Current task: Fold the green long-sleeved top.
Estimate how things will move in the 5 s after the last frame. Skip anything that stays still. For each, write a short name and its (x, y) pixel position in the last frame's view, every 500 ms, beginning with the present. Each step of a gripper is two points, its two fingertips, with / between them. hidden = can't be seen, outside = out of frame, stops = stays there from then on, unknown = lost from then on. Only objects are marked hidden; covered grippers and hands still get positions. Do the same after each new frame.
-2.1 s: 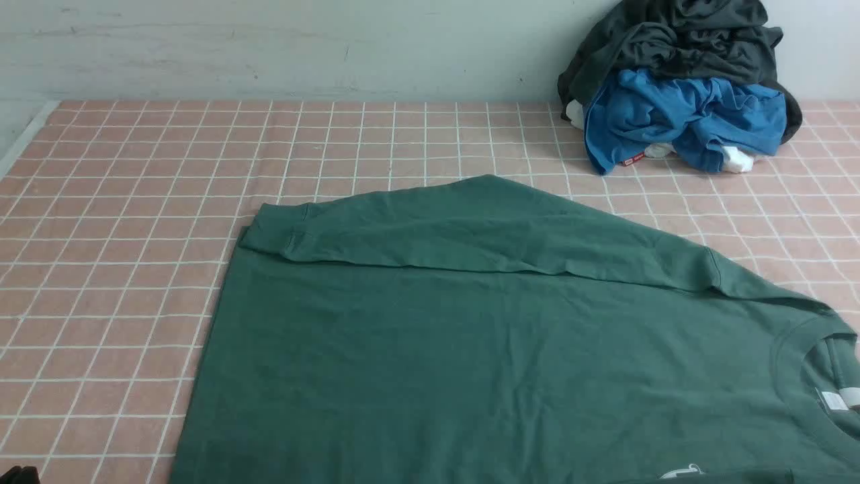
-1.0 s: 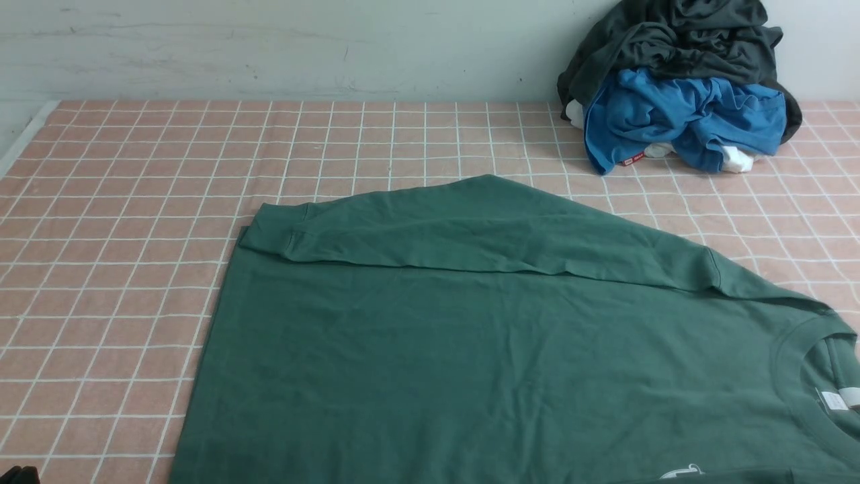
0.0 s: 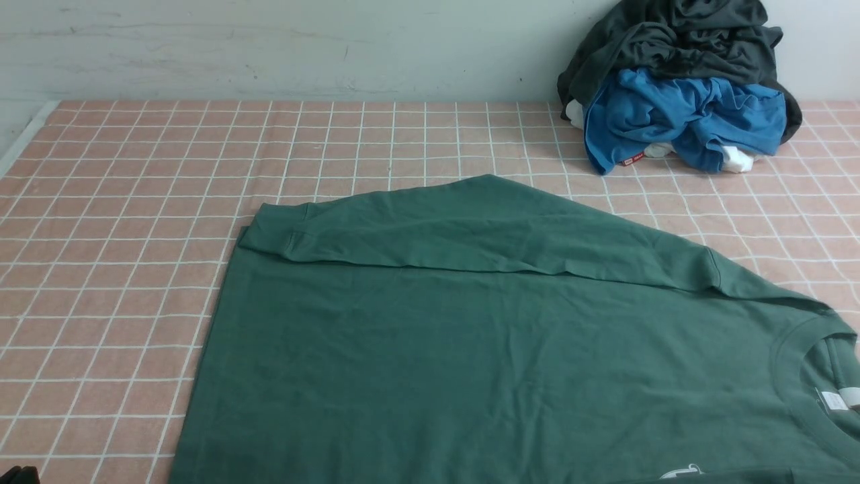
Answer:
robot's left gripper: outside (53, 482)/(53, 482) (84, 462)/(85, 462) (32, 400)/(32, 400) (85, 450)/(85, 450) outside outside outside (282, 325)/(283, 326) (312, 211)/(313, 212) (309, 280)/(310, 281)
robot's right gripper: outside outside outside outside outside (798, 455)/(798, 455) outside (796, 472)/(796, 472) (809, 439)/(809, 439) (848, 423)/(848, 423) (798, 425)/(798, 425)

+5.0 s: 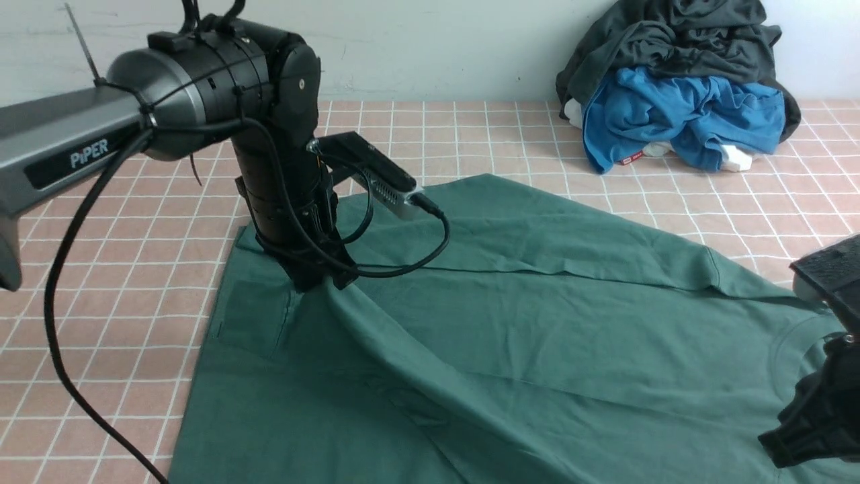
robot's left gripper: (309, 280)/(310, 281) (269, 275)/(290, 293) (221, 234)/(256, 243) (254, 246)/(286, 253) (249, 290)/(280, 300) (247, 292)/(278, 303) (247, 292)/(278, 303) (247, 292)/(278, 303) (248, 292)/(279, 303) (256, 287)/(287, 297) (259, 287)/(290, 297)
robot's right gripper: (798, 425)/(798, 425) (784, 402)/(785, 401) (757, 391)/(759, 391) (713, 359)/(718, 357) (689, 434)/(725, 413) (709, 447)/(747, 426) (770, 461)/(815, 443) (758, 456)/(802, 445) (784, 448)/(794, 446) (798, 451)/(800, 450) (761, 449)/(806, 440)

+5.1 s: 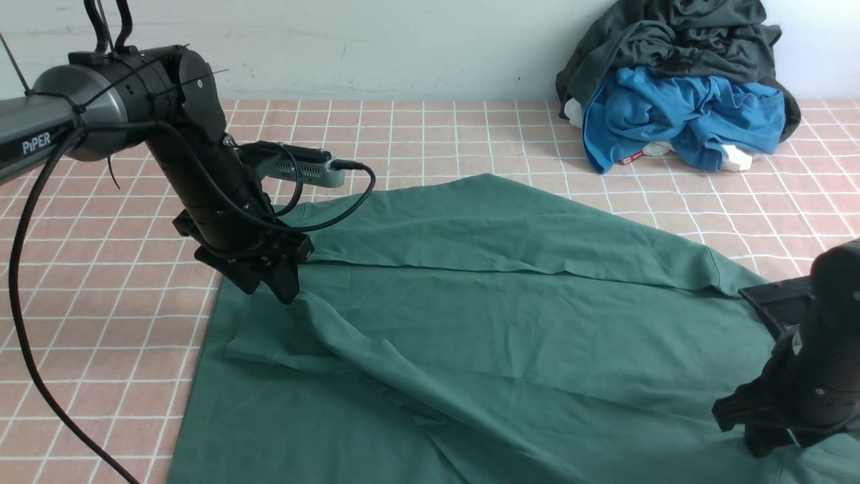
robot's left gripper: (259, 287)/(290, 297) (259, 287)/(290, 297) (278, 286)/(294, 291) (292, 274)/(292, 274) (247, 232)/(277, 237) (253, 244)/(293, 255) (277, 247)/(299, 257) (283, 249)/(286, 250) (270, 227)/(273, 228) (227, 384)/(230, 385) (223, 417)/(229, 420)
robot's right gripper: (761, 449)/(804, 440) (790, 451)/(792, 450) outside (850, 483)/(857, 482) (807, 366)/(845, 362) (787, 348)/(824, 343) (785, 346)/(822, 341) (784, 344)/(820, 340) (787, 358)/(824, 354) (726, 354)/(758, 349) (659, 384)/(685, 374)

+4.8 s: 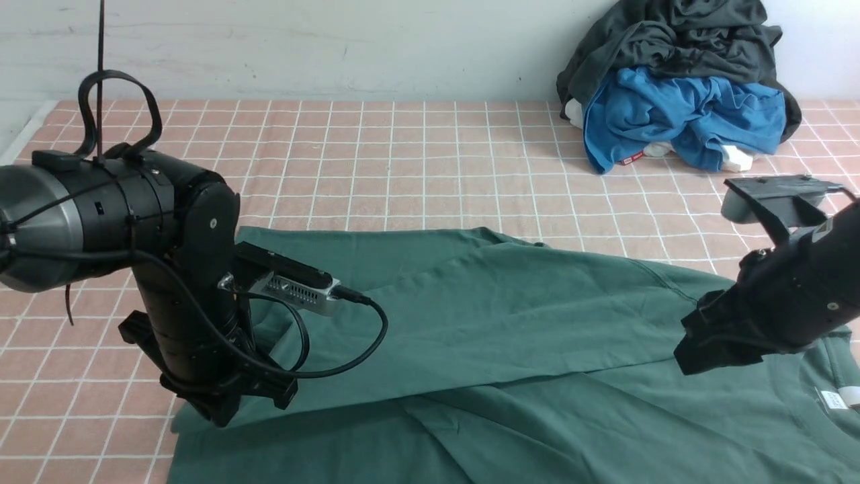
robot's left gripper: (221, 412)/(224, 413) (202, 418)/(234, 435) outside outside outside outside outside outside outside outside outside
robot's right gripper: (684, 361)/(712, 356) (674, 440)/(699, 418) (747, 421)/(775, 393) stops

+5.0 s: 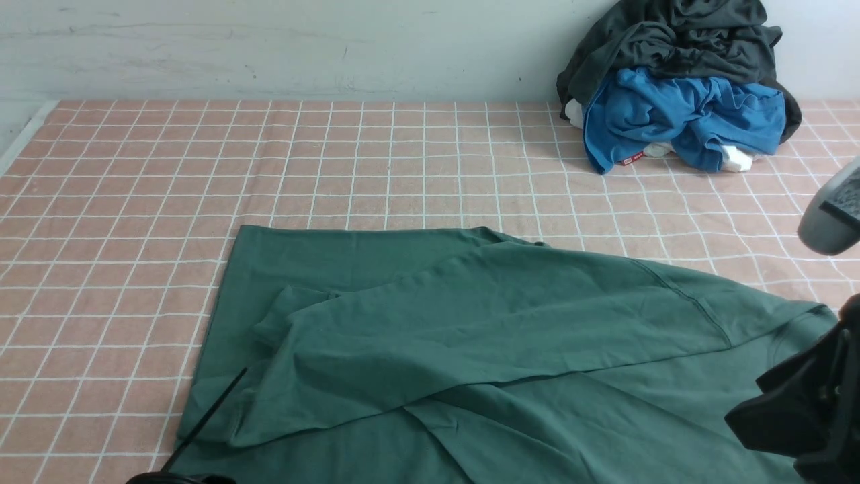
green long-sleeved top: (507, 371) (507, 371) (507, 371) (507, 371) (507, 371) (507, 371) (491, 359) (489, 335) (499, 317) (506, 314) (508, 315)
robot's left gripper: outside outside outside outside outside outside (176, 461)/(177, 463) (218, 247)/(220, 249) (257, 212)/(258, 213) (237, 198)/(262, 220) (268, 235)/(276, 239)
robot's right gripper: (743, 427)/(770, 397) outside outside outside outside outside (738, 441)/(738, 438) (687, 275)/(688, 272) (653, 253)/(654, 250) (644, 227)/(665, 208) (596, 232)/(619, 217)

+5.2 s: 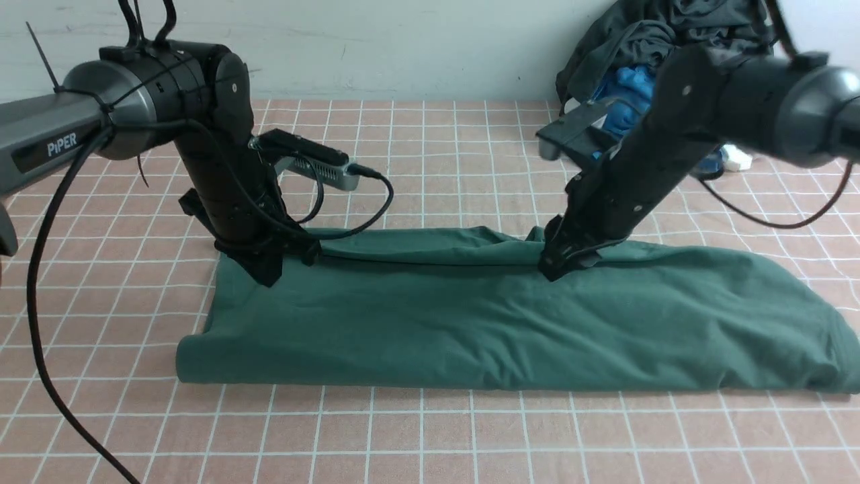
green long-sleeved top: (508, 315) (504, 311) (504, 311) (504, 311) (513, 307) (529, 301) (545, 295) (510, 297) (450, 304) (426, 316) (426, 316)
robot's left gripper: (272, 277)/(272, 277) (272, 266)/(272, 266) (214, 246)/(214, 246) (132, 294)/(132, 294) (64, 317)/(64, 317) stops
robot's right gripper: (549, 271)/(567, 256) (590, 219)/(609, 211) (767, 153)/(795, 146) (845, 287)/outside (805, 352)/outside (800, 359)/(847, 366) outside (666, 115)/(669, 114) (374, 200)/(376, 198) (305, 259)/(319, 250) (312, 120)/(355, 89)

